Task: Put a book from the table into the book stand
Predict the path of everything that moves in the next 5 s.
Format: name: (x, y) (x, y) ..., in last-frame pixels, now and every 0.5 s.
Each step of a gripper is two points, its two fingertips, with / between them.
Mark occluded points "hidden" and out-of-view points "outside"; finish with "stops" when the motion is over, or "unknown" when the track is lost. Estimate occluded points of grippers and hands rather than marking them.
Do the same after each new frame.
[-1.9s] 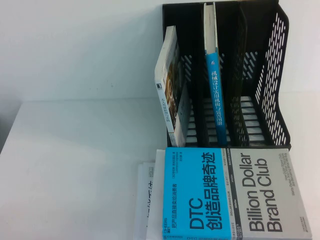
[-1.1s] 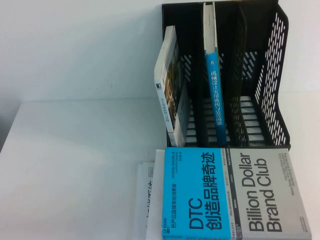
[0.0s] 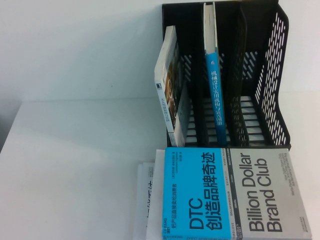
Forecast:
blue and gray DTC book: (233, 194) (233, 194) (233, 194) (229, 193) (225, 192) (221, 192) (216, 191) (214, 190) (214, 190) (199, 190) (184, 188)
robot's left gripper: outside outside (92, 187)/(92, 187) (112, 183)/(122, 172) (124, 183)/(135, 167) (142, 197)/(149, 180) (127, 190)/(132, 171) (124, 188)/(129, 170) stops
robot's right gripper: outside outside (319, 212)/(319, 212) (294, 186)/(294, 186) (300, 184)/(300, 184) (270, 185)/(270, 185) (279, 184)/(279, 184) (274, 183)/(274, 183) (295, 174)/(295, 174) (272, 199)/(272, 199) (249, 196)/(249, 196)

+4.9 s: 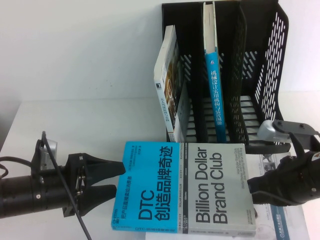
blue and gray DTC book: (184, 188) (184, 188) (172, 188) (159, 188) (153, 187) (139, 177) (122, 150) (161, 105) (222, 63) (234, 61) (241, 60)
white car suspension book: (226, 196) (226, 196) (221, 196) (216, 196) stops
robot's left gripper: (124, 189)/(129, 170) (122, 191)/(132, 173) (124, 199)/(134, 178) (125, 195)/(134, 173) (127, 191)/(131, 181) (113, 175)/(116, 168) (99, 152)/(102, 146) (115, 88)/(119, 80) (199, 24)/(209, 15) (237, 27)/(247, 20) (233, 44)/(243, 38)
robot's right gripper: (249, 197)/(250, 197) (250, 194)/(250, 194) (249, 194)/(249, 194) (230, 198)/(230, 198) (216, 192)/(216, 192) (233, 193)/(233, 193) (279, 159)/(280, 159) (292, 153)/(292, 153) outside outside outside

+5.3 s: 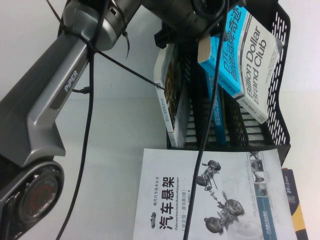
blue and gray DTC book: (242, 61) (230, 79) (237, 70) (240, 65) (243, 63) (242, 65) (240, 58) (247, 69) (251, 86) (255, 87) (254, 88)
robot's left gripper: (232, 47)/(242, 42) (225, 53)/(236, 47) (234, 42)/(246, 36) (247, 33)/(258, 28) (240, 48)/(251, 43) (236, 49)/(248, 44) (232, 37)/(243, 32) (254, 46)/(266, 42) (257, 68)/(268, 65) (258, 41)/(285, 38) outside

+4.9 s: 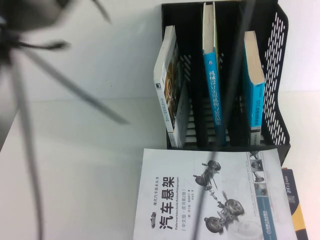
robot's left gripper: outside outside (110, 87)/(110, 87) (130, 142)/(130, 142) (129, 142)/(130, 142) (66, 140)/(66, 140) outside outside outside outside outside

